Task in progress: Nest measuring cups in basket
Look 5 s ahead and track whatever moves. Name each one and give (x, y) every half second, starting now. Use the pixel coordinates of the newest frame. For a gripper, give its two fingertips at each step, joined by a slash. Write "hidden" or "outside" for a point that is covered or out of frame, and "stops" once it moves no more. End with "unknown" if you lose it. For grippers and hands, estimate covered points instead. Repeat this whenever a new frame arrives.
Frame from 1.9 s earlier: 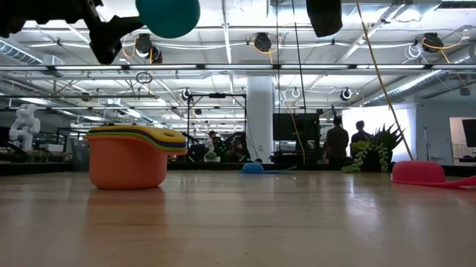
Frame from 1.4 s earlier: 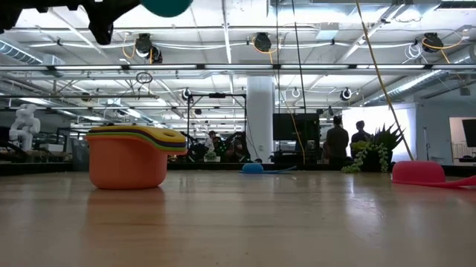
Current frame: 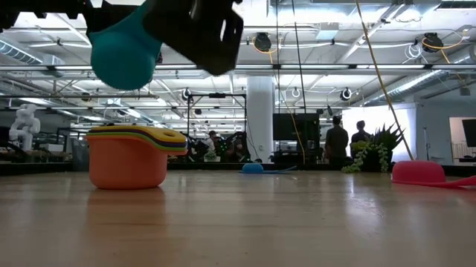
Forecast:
teal measuring cup: (131, 46) (137, 68) (143, 90) (139, 96) (135, 102) (134, 107) (131, 117) (129, 138) stops
robot's right gripper: (164, 6)/(164, 6) (167, 27)/(167, 27) (172, 54)/(172, 54) (165, 68)/(165, 68) (165, 70)/(166, 66) (154, 80)/(160, 64) (148, 87)/(157, 68) (139, 115)/(149, 96) (146, 58)/(155, 43) (228, 20)/(231, 14) (342, 42)/(336, 38)

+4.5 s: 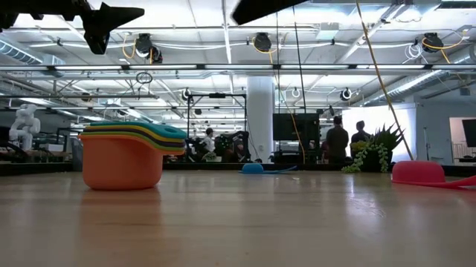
red measuring cup: (430, 174) (430, 174) (430, 174) (430, 174) (430, 174) (430, 174) (430, 174) (430, 174) (430, 174) (428, 174) (419, 174)
robot's right gripper: (228, 20)/(231, 14) (342, 42)/(336, 38) (408, 96)/(396, 87) outside/(474, 142) outside/(466, 170) outside/(461, 168) outside outside/(470, 159) outside/(460, 164) (470, 186)/(458, 176) (464, 185)/(463, 184)

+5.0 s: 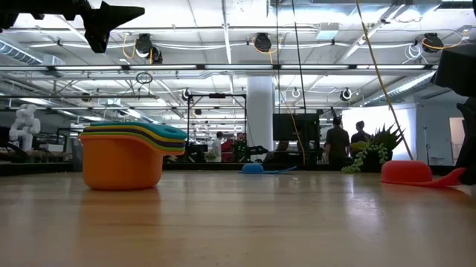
red measuring cup: (419, 174) (403, 156) (367, 103) (302, 23) (263, 0) hidden hidden hidden hidden hidden hidden
robot's left gripper: (144, 9)/outside (144, 6)/outside (145, 10)/outside (150, 7)/outside outside outside outside outside outside outside outside
robot's right gripper: (464, 185)/(463, 184) (431, 138)/(431, 138) (393, 63)/(393, 63) outside outside outside outside outside stops

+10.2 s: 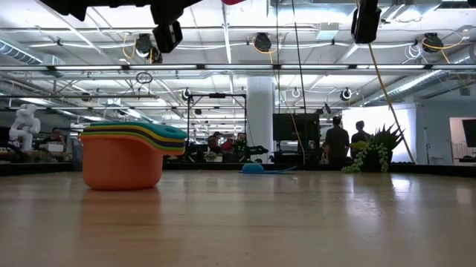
red measuring cup: (237, 0) hidden hidden hidden hidden (131, 30) (131, 76) (134, 85) (132, 92) (134, 96) (135, 100)
robot's left gripper: outside outside outside (183, 10)/outside (169, 4)/outside (160, 14)/outside stops
robot's right gripper: outside outside outside outside outside outside (162, 50)/(162, 50) (163, 54)/(163, 54) (159, 63)/(159, 63) (162, 70)/(162, 70) (162, 75)/(162, 67)

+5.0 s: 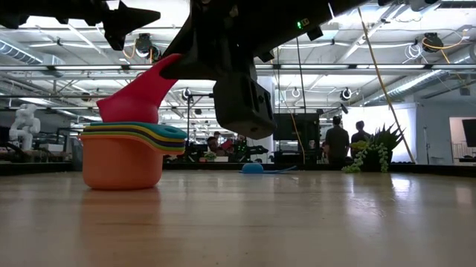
red measuring cup: (135, 100) (133, 104) (132, 111) (128, 117) (126, 128) (127, 133) (127, 133) (127, 133) (125, 133) stops
robot's left gripper: (160, 15)/outside (160, 15)/outside (160, 15)/outside (160, 14)/outside (160, 14)/outside (160, 14)/outside (159, 15)/outside (133, 29)/outside (135, 54)/(113, 24) (139, 42)/(117, 12) (140, 43)/(118, 12)
robot's right gripper: (162, 75)/(162, 67) (154, 81)/(155, 70) (157, 104)/(158, 94) (154, 111)/(155, 101) (148, 121)/(154, 95) (139, 111)/(150, 86) (161, 78)/(173, 69) (182, 107)/(187, 101) (181, 122)/(184, 120) (178, 135)/(180, 133) (167, 129)/(170, 128)

